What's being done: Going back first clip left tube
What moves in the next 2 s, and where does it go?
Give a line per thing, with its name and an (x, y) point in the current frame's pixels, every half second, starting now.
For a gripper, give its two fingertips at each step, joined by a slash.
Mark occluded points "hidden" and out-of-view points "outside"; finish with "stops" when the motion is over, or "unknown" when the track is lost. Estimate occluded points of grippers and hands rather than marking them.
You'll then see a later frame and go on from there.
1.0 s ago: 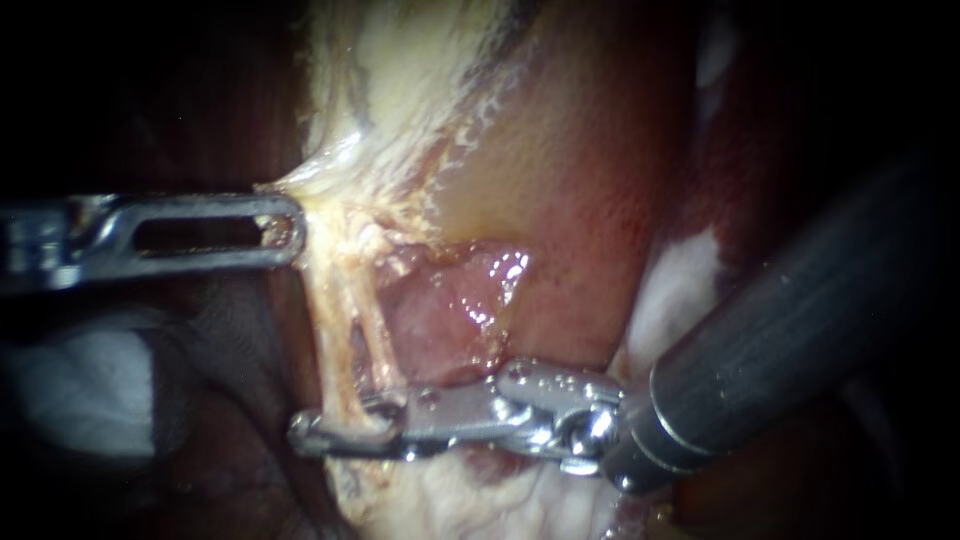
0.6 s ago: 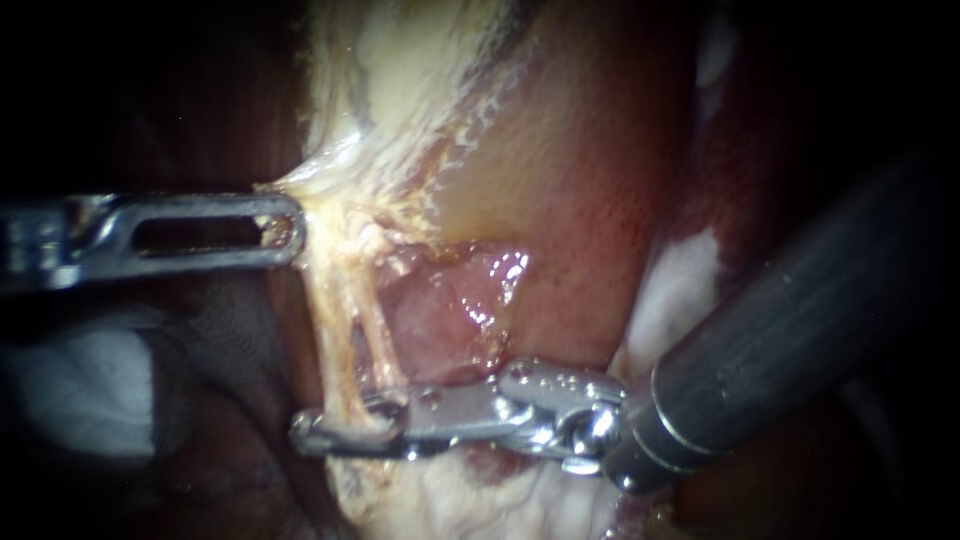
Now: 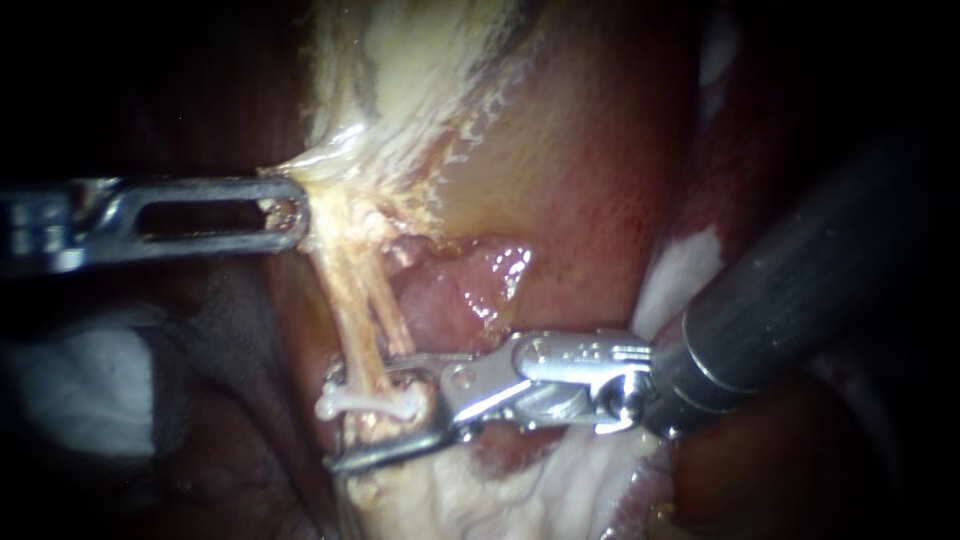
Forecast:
white surgical clip: (369, 403) (366, 407) (362, 408) (374, 411) (410, 418)
pale gallbladder with tubes: (389, 148) (389, 148) (389, 148) (400, 154) (435, 168)
left gripper: (307, 207)/(303, 220) (305, 207)/(300, 220) (303, 208)/(298, 220) (326, 214)/(321, 228) (393, 237)/(389, 251)
right gripper: (334, 372)/(330, 465) (365, 372)/(365, 472) (511, 299)/(523, 409) (599, 261)/(614, 381) (600, 267)/(617, 386)

